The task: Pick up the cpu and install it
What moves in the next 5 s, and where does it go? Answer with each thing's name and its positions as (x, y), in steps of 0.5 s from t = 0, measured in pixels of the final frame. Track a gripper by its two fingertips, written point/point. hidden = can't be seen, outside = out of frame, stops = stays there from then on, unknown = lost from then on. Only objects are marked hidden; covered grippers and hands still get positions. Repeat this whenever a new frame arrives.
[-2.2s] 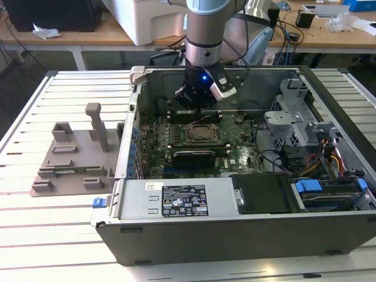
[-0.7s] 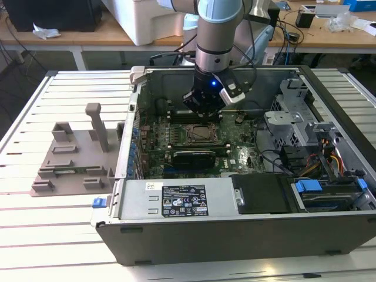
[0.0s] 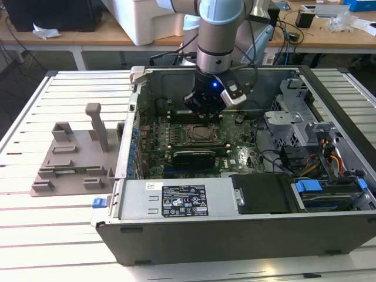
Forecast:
gripper: (205, 123)/(205, 123) (206, 123)/(206, 123) (206, 123)/(205, 123) (206, 121)/(206, 121) (206, 121)/(206, 121) (207, 125)/(207, 125) (208, 128)/(208, 128) (208, 129)/(208, 129) (209, 125)/(208, 125) (209, 120)/(209, 120) (210, 117)/(209, 117)

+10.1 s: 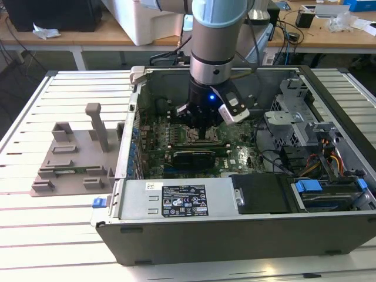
gripper: (203, 135)/(203, 135) (196, 138)/(195, 138) (190, 142)/(190, 142) (186, 143)/(186, 143) (186, 143)/(185, 143) (185, 143)/(185, 143) (185, 141)/(185, 141) (185, 141)/(185, 141) (185, 135)/(185, 135) (191, 134)/(191, 134) (199, 132)/(199, 132)

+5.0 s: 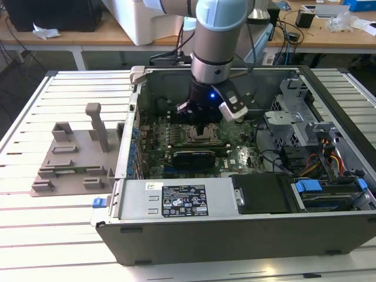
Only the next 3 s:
gripper: (199, 132)/(199, 132) (205, 131)/(205, 131) (206, 130)/(206, 130) (206, 130)/(206, 130) (207, 127)/(206, 127) (207, 123)/(207, 123) (207, 117)/(207, 117)

